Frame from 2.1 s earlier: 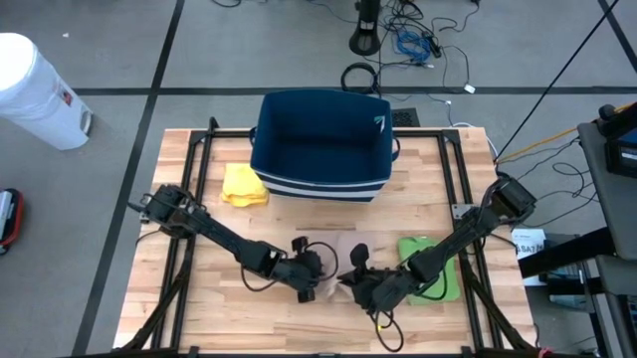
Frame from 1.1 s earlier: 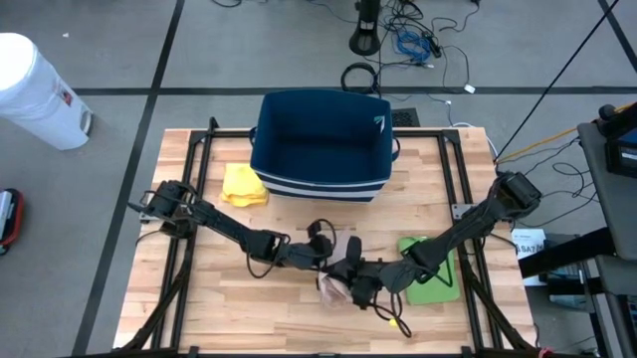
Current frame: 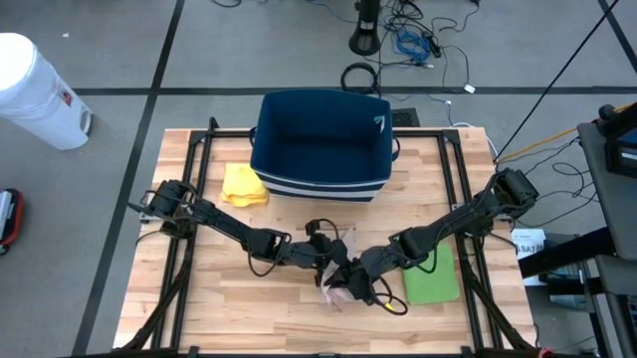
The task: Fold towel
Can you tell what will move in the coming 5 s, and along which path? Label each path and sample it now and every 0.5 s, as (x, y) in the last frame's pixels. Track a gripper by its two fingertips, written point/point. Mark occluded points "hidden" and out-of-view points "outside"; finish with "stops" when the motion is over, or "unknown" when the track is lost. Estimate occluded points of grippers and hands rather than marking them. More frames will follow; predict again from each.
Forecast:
pink towel: (338, 273) (336, 273) (328, 278) (324, 283) (321, 288) (324, 300) (337, 302) (336, 282) (334, 271) stops
robot's left gripper: (342, 249)/(343, 257) (332, 241)/(334, 252) (305, 229)/(309, 241) (306, 258)/(308, 270) (319, 270)/(318, 283) (316, 264)/(316, 276) (307, 247)/(309, 259) (307, 247)/(310, 259) (309, 248)/(311, 260) (305, 252)/(307, 264) (294, 249)/(298, 261)
robot's right gripper: (325, 284)/(325, 284) (328, 282)/(328, 282) (326, 278)/(326, 278) (322, 277)/(322, 277) (313, 271)/(313, 271) (326, 290)/(326, 290) (334, 308)/(334, 308) (348, 236)/(341, 227) (358, 250)/(353, 240) (371, 292)/(365, 283) (367, 295)/(361, 286)

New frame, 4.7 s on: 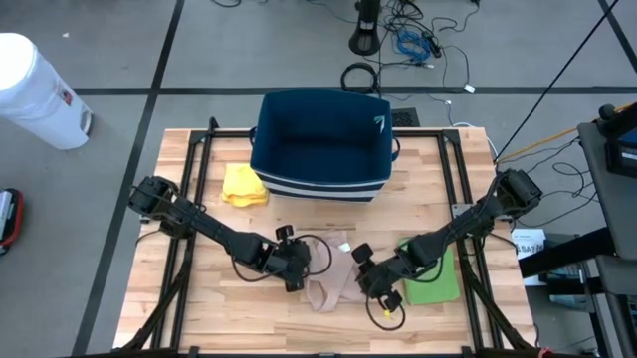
pink towel: (334, 271) (334, 272) (334, 273) (335, 268) (336, 254) (339, 246) (341, 245) (341, 245) (340, 246) (338, 248) (340, 258)
robot's left gripper: (306, 251)/(309, 264) (290, 262)/(294, 274) (311, 287)/(313, 299) (323, 279)/(326, 291) (326, 247)/(330, 258) (319, 234)/(322, 246) (309, 268)/(310, 280) (316, 266)/(318, 278) (316, 271)/(317, 278) (320, 274)/(320, 279) (318, 281)/(318, 282)
robot's right gripper: (361, 291)/(356, 282) (373, 301)/(368, 292) (370, 298)/(366, 289) (354, 293)/(351, 286) (351, 278)/(351, 278) (356, 271)/(356, 270) (355, 270)/(355, 270) (355, 271)/(355, 270) (354, 271)/(354, 271) (354, 271)/(354, 271) (359, 273)/(359, 272)

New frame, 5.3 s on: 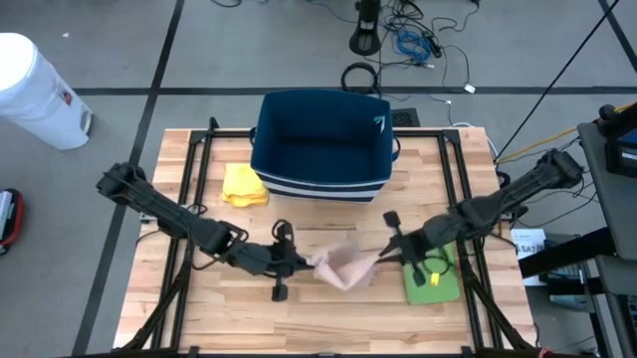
pink towel: (344, 266) (344, 221) (344, 246) (340, 262) (338, 266) stops
robot's left gripper: (314, 268)/(314, 268) (322, 222)/(322, 222) (311, 255)/(311, 255) (305, 280)/(305, 281) (299, 286)/(300, 294) (298, 291)/(299, 299) (295, 295)/(296, 304) (293, 297)/(294, 306) (296, 290)/(297, 300) (297, 289)/(298, 298) (298, 285)/(299, 295)
robot's right gripper: (372, 262)/(372, 262) (372, 220)/(372, 220) (376, 256)/(376, 256) (376, 291)/(371, 287) (379, 293)/(371, 280) (364, 283)/(358, 272) (347, 281)/(344, 272) (330, 281)/(327, 273) (324, 287)/(320, 279) (319, 276)/(315, 268) (316, 279)/(312, 271)

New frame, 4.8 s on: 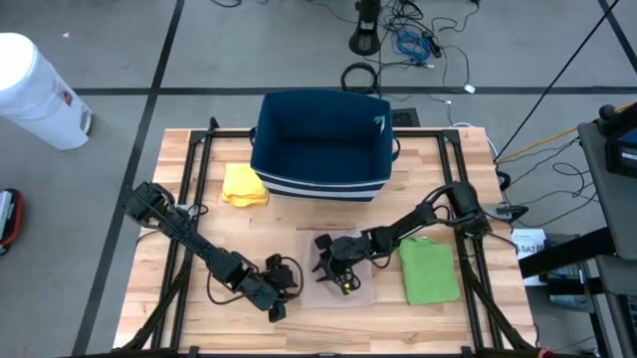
robot's left gripper: (297, 288)/(298, 297) (298, 284)/(299, 293) (309, 282)/(309, 292) (308, 273)/(309, 282) (310, 267)/(311, 276) (312, 258)/(313, 266) stops
robot's right gripper: (316, 279)/(312, 271) (315, 281)/(311, 273) (317, 273)/(314, 266) (312, 252)/(309, 244) (309, 258)/(306, 250) (338, 248)/(335, 240) (361, 248)/(359, 240) (359, 247)/(357, 242) (362, 237)/(362, 237) (364, 245)/(363, 243) (381, 279)/(377, 269)

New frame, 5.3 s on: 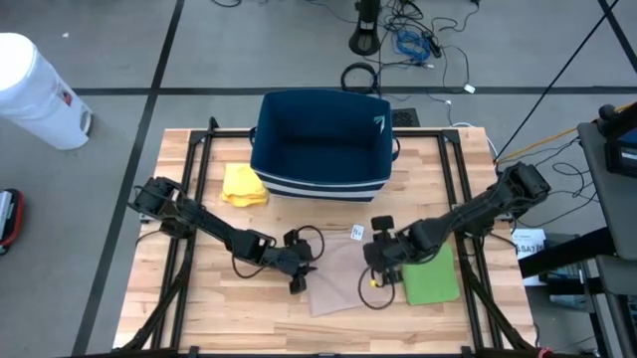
pink towel: (342, 273) (343, 272) (343, 271) (343, 271) (345, 267) (349, 260) stops
robot's left gripper: (314, 261)/(316, 270) (322, 271)/(322, 280) (323, 272)/(323, 281) (321, 272)/(321, 280) (321, 268)/(321, 277) (320, 266)/(320, 275) (317, 265)/(318, 274) (316, 264)/(316, 273) (326, 269)/(326, 278) (329, 261)/(329, 270) (336, 251)/(336, 259)
robot's right gripper: (373, 257)/(372, 248) (366, 247)/(366, 240) (367, 247)/(366, 240) (365, 243)/(365, 243) (365, 235)/(365, 235) (367, 228)/(366, 226) (377, 237)/(376, 228) (366, 268)/(364, 259) (369, 262)/(367, 253) (383, 267)/(381, 258) (390, 273)/(387, 264)

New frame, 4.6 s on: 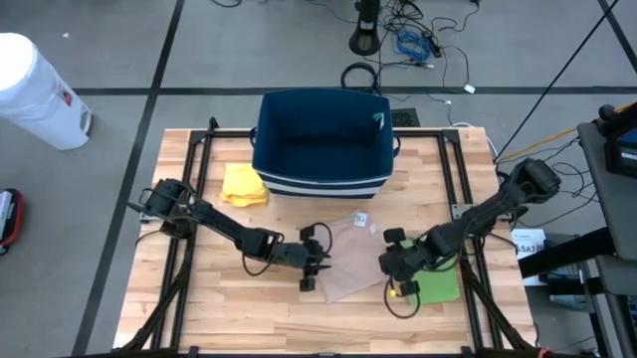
pink towel: (350, 258) (350, 257) (350, 258) (339, 261) stops
robot's left gripper: (330, 259)/(330, 269) (337, 248)/(337, 257) (337, 247)/(338, 256) (337, 247)/(338, 255) (337, 247)/(338, 255) (337, 247)/(338, 255) (336, 246)/(337, 255) (336, 247)/(337, 256) (337, 249)/(338, 257) (341, 254)/(340, 263) (340, 257)/(339, 266)
robot's right gripper: (386, 270)/(384, 261) (389, 272)/(387, 264) (388, 270)/(388, 270) (354, 265)/(354, 265) (337, 291)/(337, 291) (340, 301)/(336, 297) (357, 287)/(354, 278) (344, 284)/(342, 278) (341, 285)/(339, 280) stops

